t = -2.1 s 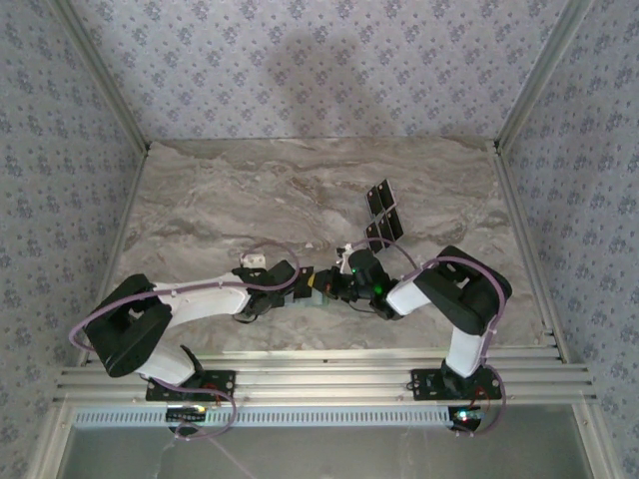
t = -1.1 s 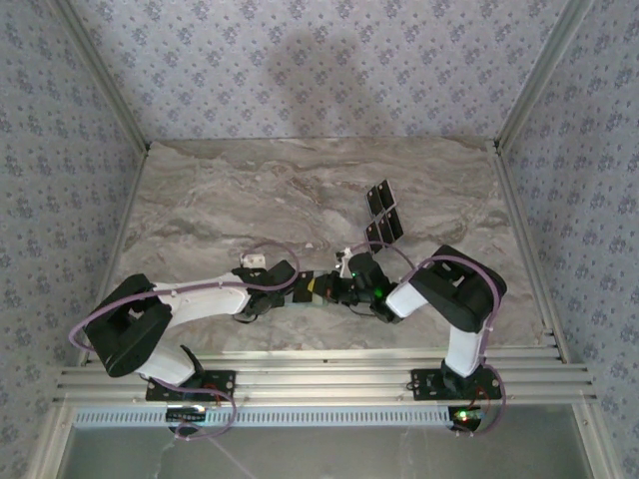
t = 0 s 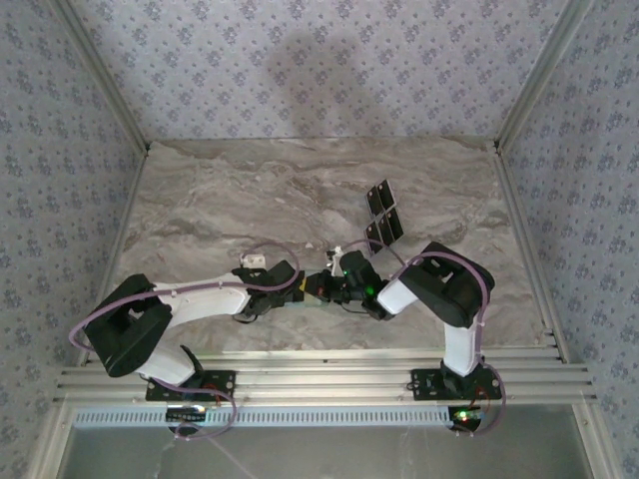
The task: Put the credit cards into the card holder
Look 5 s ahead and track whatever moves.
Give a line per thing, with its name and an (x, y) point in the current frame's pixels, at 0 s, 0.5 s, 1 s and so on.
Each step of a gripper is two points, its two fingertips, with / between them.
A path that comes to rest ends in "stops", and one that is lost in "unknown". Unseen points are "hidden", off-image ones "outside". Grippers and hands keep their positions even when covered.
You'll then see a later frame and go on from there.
black credit card: (296, 286) (295, 287) (295, 287) (295, 287) (291, 287) (283, 288) stops
robot's left gripper: (233, 294)/(269, 290) (231, 294)/(266, 290) (217, 284)/(254, 277) (215, 295)/(251, 290) (219, 298)/(254, 293) (220, 298)/(255, 293) (221, 297)/(256, 293) (222, 294)/(258, 288) (242, 285)/(274, 275) (251, 285)/(281, 275) (258, 284)/(287, 275)
robot's right gripper: (302, 286)/(302, 286) (297, 283)/(305, 287) (304, 268)/(310, 270) (308, 283)/(310, 283) (302, 284)/(304, 284) (291, 284)/(293, 284) (288, 284)/(292, 284) (307, 285)/(311, 286) (317, 287)/(319, 287) stops

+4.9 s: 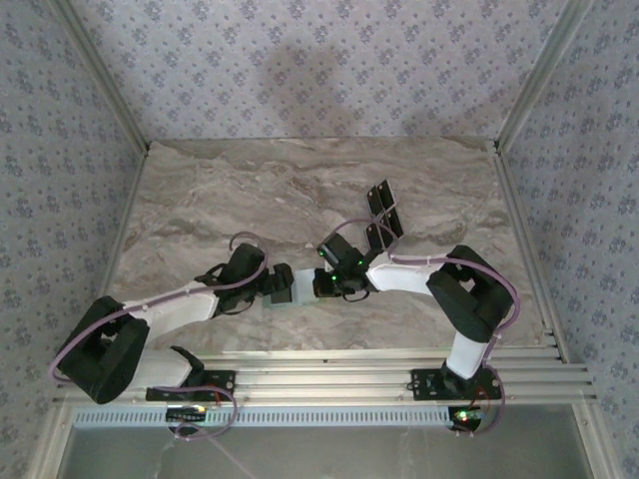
green card holder: (294, 287) (294, 287) (296, 287) (303, 285) (335, 293) (367, 306) (369, 316) (340, 300) (315, 289) stops
black credit card: (281, 288) (281, 288) (284, 288) (291, 285) (323, 290) (356, 298) (358, 306) (329, 293) (302, 287) stops
robot's left gripper: (257, 285)/(287, 275) (259, 284)/(289, 275) (266, 283)/(296, 275) (279, 273)/(308, 266) (306, 273)/(336, 269) (351, 276)/(382, 277) (361, 281)/(391, 283) (329, 269)/(362, 269) (271, 266)/(304, 259) (263, 269)/(296, 261) (266, 273)/(299, 267)
robot's right gripper: (317, 290)/(318, 290) (316, 289)/(317, 289) (314, 289)/(315, 289) (319, 285)/(320, 285) (360, 262)/(363, 262) (387, 283)/(394, 285) (389, 305)/(392, 306) (356, 284)/(358, 285) (317, 251)/(328, 253) (347, 283)/(364, 284) (356, 283)/(356, 283)

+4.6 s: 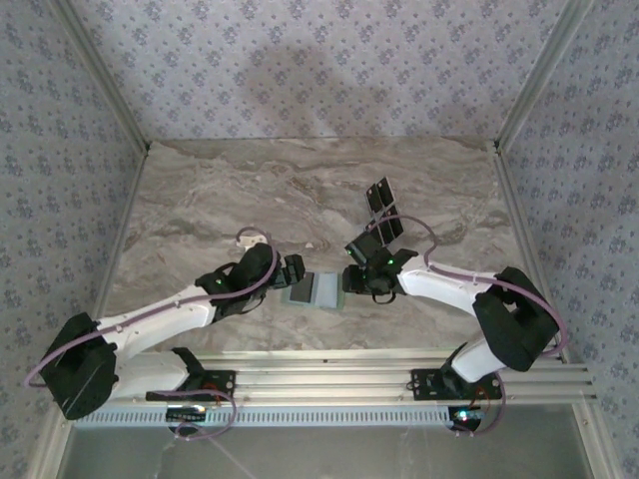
green card holder: (315, 289) (312, 289) (311, 289) (312, 289) (314, 288) (322, 287) (327, 287) stops
robot's left gripper: (264, 270)/(296, 262) (268, 274)/(301, 268) (274, 278)/(306, 274) (277, 282)/(308, 278) (283, 276)/(315, 272) (313, 271)/(344, 269) (323, 273)/(353, 270) (324, 280)/(354, 276) (323, 281)/(354, 277) (325, 279)/(357, 273) (309, 252)/(341, 244)
robot's right gripper: (349, 283)/(365, 285) (355, 283)/(356, 283) (353, 282)/(354, 282) (353, 283)/(354, 283) (352, 284)/(353, 284) (352, 283)/(353, 283) (358, 283)/(364, 285) (373, 273)/(387, 277) (377, 294)/(378, 295) (353, 298)/(354, 299) (354, 291)/(355, 291)

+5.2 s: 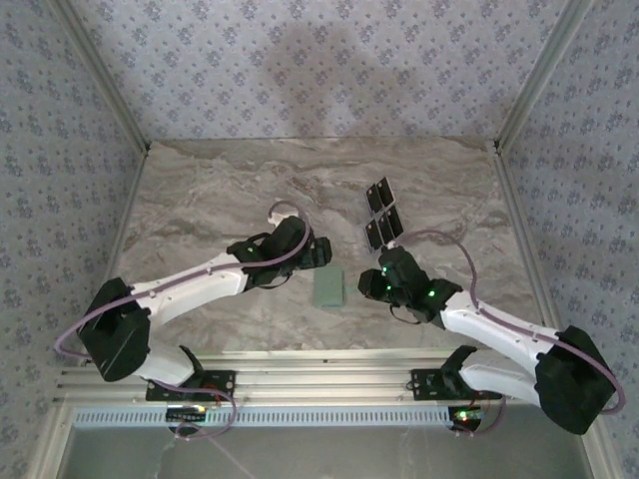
robot's left gripper: (289, 254)/(323, 248) (279, 286)/(313, 288) (285, 289)/(320, 293) (287, 291)/(321, 298) stops
robot's right gripper: (361, 281)/(367, 283) (363, 278)/(376, 281) (361, 281)/(374, 283) (360, 283)/(373, 285) (358, 281)/(369, 282) (358, 281)/(365, 282) (359, 280)/(363, 281) (358, 279)/(359, 279) (349, 277)/(350, 277) (338, 281)/(338, 281) (334, 280)/(335, 280)

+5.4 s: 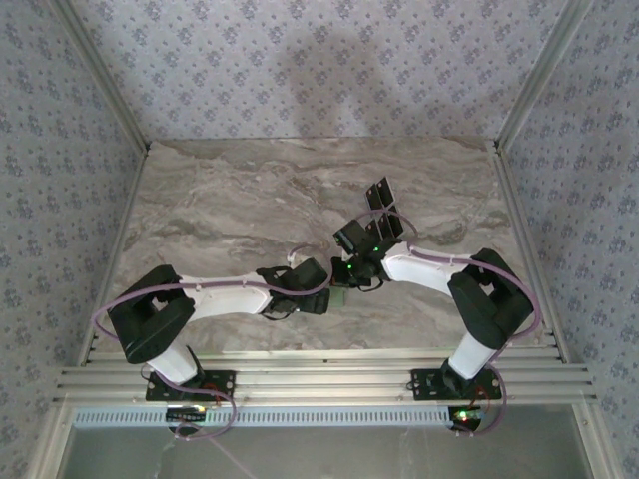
robot's left gripper: (286, 293)/(319, 299) (286, 293)/(319, 299) (286, 293)/(319, 299) (286, 293)/(319, 299) (285, 294)/(318, 299) (281, 294)/(315, 300) (280, 294)/(314, 300) (273, 286)/(308, 291) (242, 245)/(281, 242) (156, 227)/(197, 214) (170, 247)/(206, 241)
robot's right gripper: (334, 281)/(335, 281) (333, 282)/(333, 282) (331, 283)/(331, 283) (331, 284)/(332, 284) (331, 285)/(332, 285) (331, 287)/(331, 287) (330, 288)/(331, 287) (325, 282)/(340, 281) (351, 231)/(384, 238) (457, 206)/(491, 227) (458, 236)/(492, 251)

